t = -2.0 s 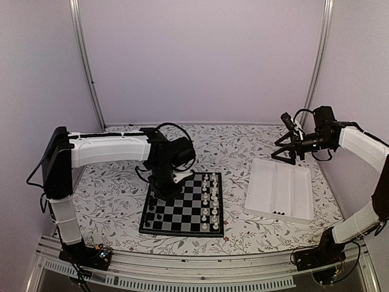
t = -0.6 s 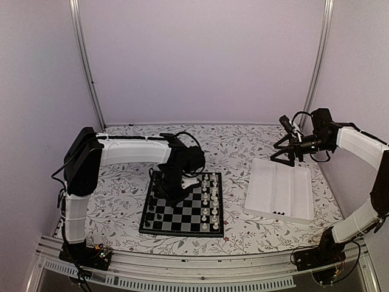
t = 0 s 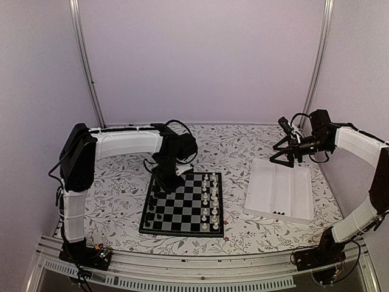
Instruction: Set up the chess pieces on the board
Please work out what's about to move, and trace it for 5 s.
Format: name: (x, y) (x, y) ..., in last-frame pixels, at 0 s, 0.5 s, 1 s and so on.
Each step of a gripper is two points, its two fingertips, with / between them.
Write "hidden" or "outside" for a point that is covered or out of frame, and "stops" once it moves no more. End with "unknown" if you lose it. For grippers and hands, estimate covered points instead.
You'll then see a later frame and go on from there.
black pawn: (168, 192) (166, 182) hidden hidden (166, 176) stops
black pawn: (283, 214) (283, 214) (283, 214) (283, 214) (283, 214) (283, 214) hidden (274, 200) (276, 199) (274, 185) (234, 157)
black pawn: (279, 213) (279, 213) (279, 213) (279, 213) (279, 213) (279, 213) hidden hidden hidden (270, 196) (270, 196)
black pawn: (275, 212) (275, 212) (275, 212) (275, 212) (275, 212) (275, 212) (270, 214) (266, 211) stops
robot's left gripper: (167, 191)/(168, 192) (165, 181)/(166, 182) (163, 181)/(164, 182) (161, 179)/(166, 184) (177, 155)/(184, 162) (215, 168)/(221, 176) (216, 170)/(223, 177) (217, 173)/(224, 181) (218, 175)/(224, 182) (208, 176)/(214, 184) (136, 131)/(147, 135)
robot's right gripper: (271, 160)/(274, 148) (271, 160)/(274, 149) (270, 161)/(273, 150) (270, 161)/(273, 151) (281, 150)/(290, 137) (287, 206)/(288, 194) (278, 220)/(276, 205) (272, 197)/(275, 188) (274, 201)/(275, 196) (277, 191)/(277, 189) (233, 157)/(233, 156)

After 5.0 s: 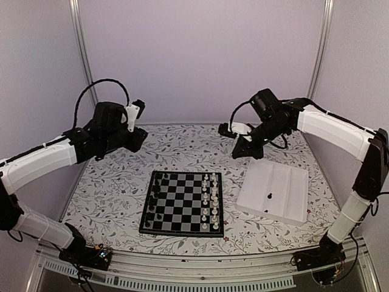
black pawn: (234, 157) (180, 184) (164, 195) (162, 199) stops
black pawn: (270, 196) (270, 196) hidden hidden hidden hidden (270, 196) (270, 196) (270, 196) (269, 194) (261, 178)
robot's left gripper: (136, 131)/(147, 135) (124, 132)/(134, 135) (125, 131)/(135, 135) (126, 131)/(136, 135) (126, 131)/(136, 134) (127, 131)/(137, 135) (128, 133)/(138, 136) (138, 136)/(146, 140) (153, 147)/(160, 151) (154, 149)/(161, 153) (154, 150)/(161, 154)
robot's right gripper: (233, 157)/(233, 156) (180, 183)/(180, 182) (165, 196)/(165, 195) (162, 201)/(162, 200) (159, 203)/(159, 201) (160, 204)/(159, 199) (172, 203)/(171, 193) (245, 180)/(247, 173) (275, 198)/(279, 190) (269, 197)/(272, 192) (270, 193)/(271, 192)

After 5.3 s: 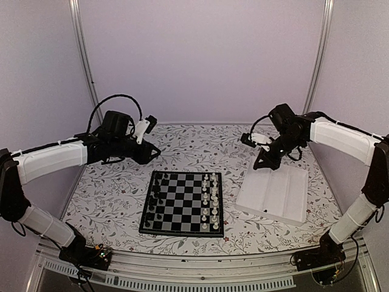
black pawn: (255, 168) (198, 174) (166, 187) (163, 192) stops
robot's left gripper: (153, 149)/(160, 153) (141, 138)/(149, 141) (136, 134)/(144, 137) (135, 134)/(144, 137) (135, 134)/(143, 137) (135, 134)/(143, 137) (136, 135)/(144, 138) (149, 140)/(157, 144) (206, 176)/(213, 183) (221, 181)/(228, 188) (218, 178)/(225, 184)
robot's right gripper: (255, 167)/(255, 166) (191, 171)/(191, 170) (168, 192)/(168, 191) (164, 191)/(164, 189) (163, 195)/(164, 193) (162, 198)/(162, 192) (167, 191)/(168, 182) (238, 176)/(241, 167) (275, 209)/(277, 201) (274, 220)/(274, 211) (267, 212)/(268, 205)

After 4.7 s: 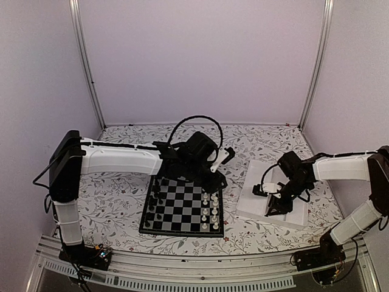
black pawn: (266, 215) (266, 215) (266, 215) (264, 215) (262, 208) (244, 175) (193, 190) (185, 205) stops
robot's left gripper: (218, 179)/(225, 186) (218, 176)/(226, 182) (218, 175)/(225, 182) (217, 176)/(225, 182) (215, 176)/(223, 182) (173, 152)/(183, 157) (141, 153)/(152, 156) (140, 163)/(150, 166) (156, 175)/(164, 179) (175, 196)/(182, 199) (181, 206)/(190, 208)
robot's right gripper: (269, 214)/(270, 206) (268, 212)/(269, 205) (273, 219)/(272, 211) (265, 217)/(264, 212) (266, 207)/(266, 206) (247, 172)/(247, 171) (194, 189)/(193, 187) (185, 205)/(185, 200) (223, 171)/(224, 163) (256, 175)/(258, 166) (255, 172)/(258, 163)

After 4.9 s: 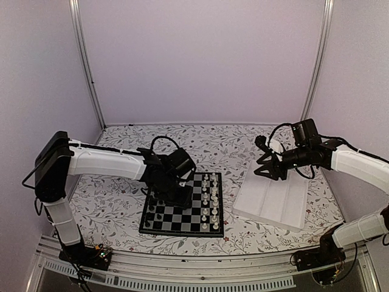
black pawn: (184, 207) (184, 207) hidden hidden hidden hidden hidden hidden (182, 198) stops
robot's left gripper: (182, 205)/(191, 207) (183, 208)/(189, 209) (181, 208)/(184, 209) (179, 195)/(182, 197) (187, 193)/(189, 195) (190, 194)/(192, 196) (189, 194)/(191, 196) (179, 190)/(187, 196) (153, 183)/(163, 190) (145, 182)/(156, 189) (152, 183)/(163, 191)
robot's right gripper: (255, 172)/(258, 163) (256, 172)/(258, 162) (254, 172)/(256, 162) (220, 165)/(219, 162) (194, 188)/(193, 187) (191, 189)/(191, 189) (189, 192)/(189, 191) (187, 196)/(187, 195) (183, 198)/(183, 196) (180, 199)/(181, 194) (196, 193)/(197, 184)

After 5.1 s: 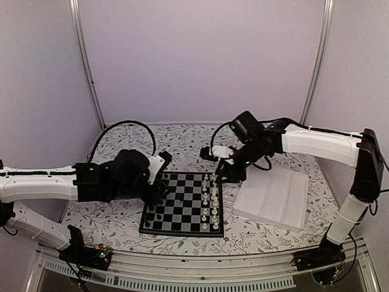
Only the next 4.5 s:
black pawn: (181, 199) (181, 199) (181, 199) (181, 199) hidden hidden hidden hidden hidden (165, 188)
robot's left gripper: (160, 182)/(170, 190) (177, 190)/(183, 195) (178, 195)/(184, 199) (180, 196)/(181, 196) (169, 185)/(170, 186) (166, 186)/(167, 186) (164, 187)/(165, 187) (164, 186)/(165, 187) (161, 187)/(166, 189) (158, 158)/(166, 162)
robot's right gripper: (217, 182)/(218, 173) (257, 178)/(259, 167) (255, 180)/(257, 170) (255, 181)/(257, 171) (255, 182)/(257, 172) (254, 183)/(256, 173) (254, 183)/(256, 173) (254, 183)/(256, 173) (254, 182)/(256, 172) (260, 159)/(265, 145)

